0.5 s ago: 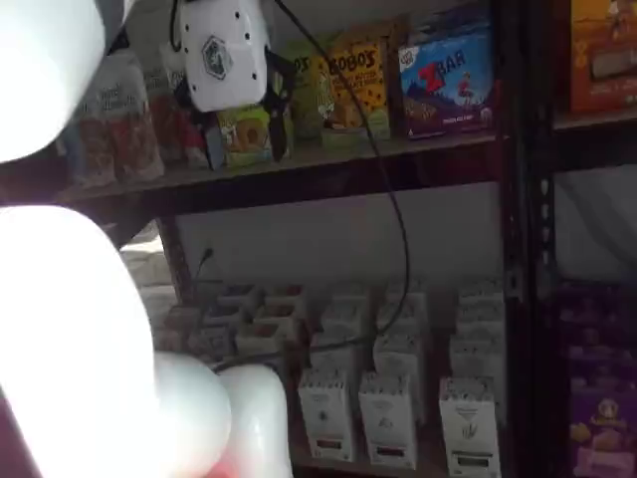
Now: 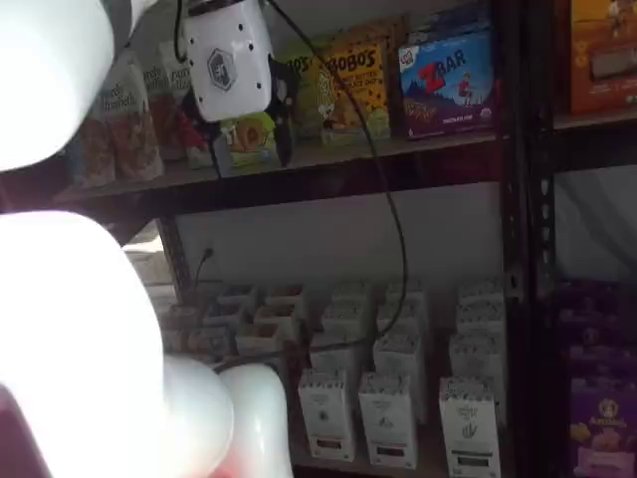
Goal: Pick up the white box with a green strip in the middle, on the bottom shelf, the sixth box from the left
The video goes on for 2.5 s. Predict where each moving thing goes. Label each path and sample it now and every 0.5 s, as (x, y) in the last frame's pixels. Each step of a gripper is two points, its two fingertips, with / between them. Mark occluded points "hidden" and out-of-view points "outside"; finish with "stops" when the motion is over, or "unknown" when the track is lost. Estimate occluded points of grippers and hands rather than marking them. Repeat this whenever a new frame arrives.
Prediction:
gripper: (227, 165)/(283, 155) (253, 208)/(306, 200) (291, 263)/(342, 257) (317, 313)/(366, 308) (338, 342)/(384, 338) (356, 358)/(402, 356)

